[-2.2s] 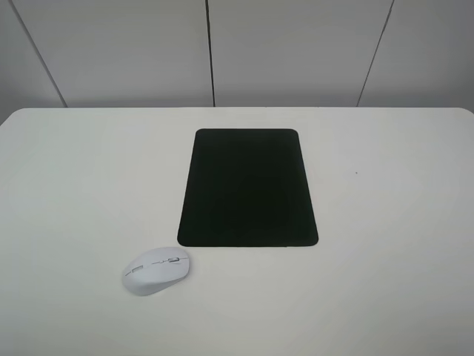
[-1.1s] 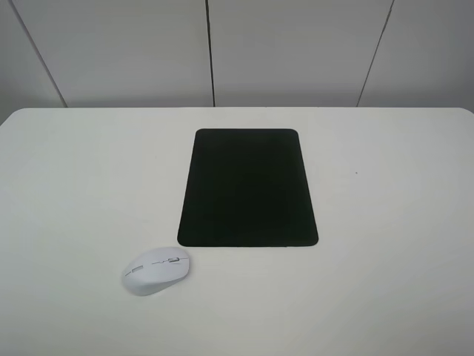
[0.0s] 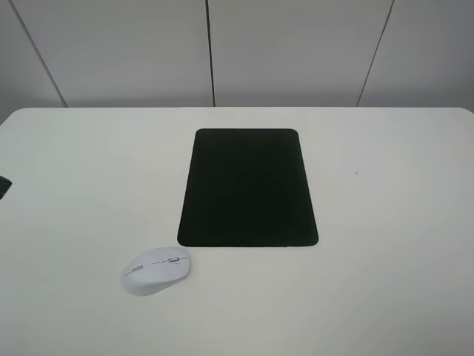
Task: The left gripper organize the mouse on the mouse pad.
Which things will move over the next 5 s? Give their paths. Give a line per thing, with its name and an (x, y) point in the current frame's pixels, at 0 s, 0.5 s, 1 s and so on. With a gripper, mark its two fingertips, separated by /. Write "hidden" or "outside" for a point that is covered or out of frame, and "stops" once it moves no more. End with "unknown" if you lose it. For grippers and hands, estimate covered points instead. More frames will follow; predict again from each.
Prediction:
white computer mouse: (156, 271) (156, 271) (156, 271) (156, 271) (156, 271) (156, 271) (156, 271) (157, 270) (157, 270) (157, 270) (170, 245)
left gripper: (11, 183)/(0, 163) (104, 233)/(81, 201) (154, 270)/(143, 238) (169, 286)/(154, 248) (164, 284)/(149, 247) (164, 287)/(149, 250) (164, 291)/(149, 252) (164, 293)/(150, 259) (165, 291)/(151, 260) (165, 291)/(151, 260) (182, 261)/(159, 237)

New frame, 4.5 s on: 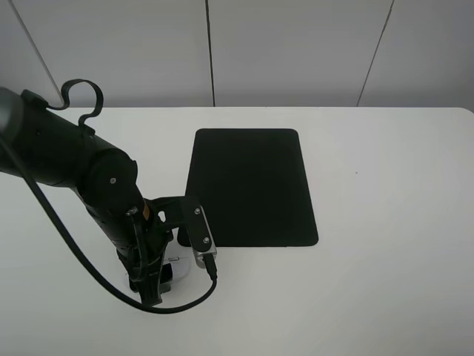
white computer mouse: (157, 270) (171, 244) (200, 179) (225, 156) (238, 167) (240, 174) stops
left gripper: (165, 291)/(151, 260) (182, 260)/(160, 236) (217, 187)/(185, 172) (243, 159)/(208, 152) (256, 169)/(221, 166) (257, 176)/(223, 174) (256, 176)/(222, 174) (256, 176)/(220, 174) (256, 176)/(219, 174) (257, 163)/(218, 161) (254, 142)/(213, 138)

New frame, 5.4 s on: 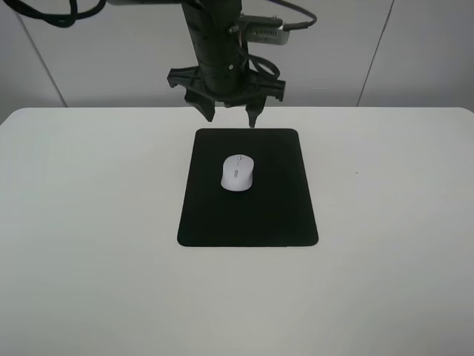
left gripper: (252, 127)/(210, 122) (240, 111)/(195, 103) (230, 95)/(179, 83) (137, 97)/(81, 89) (44, 132)/(0, 123) outside outside outside outside outside outside

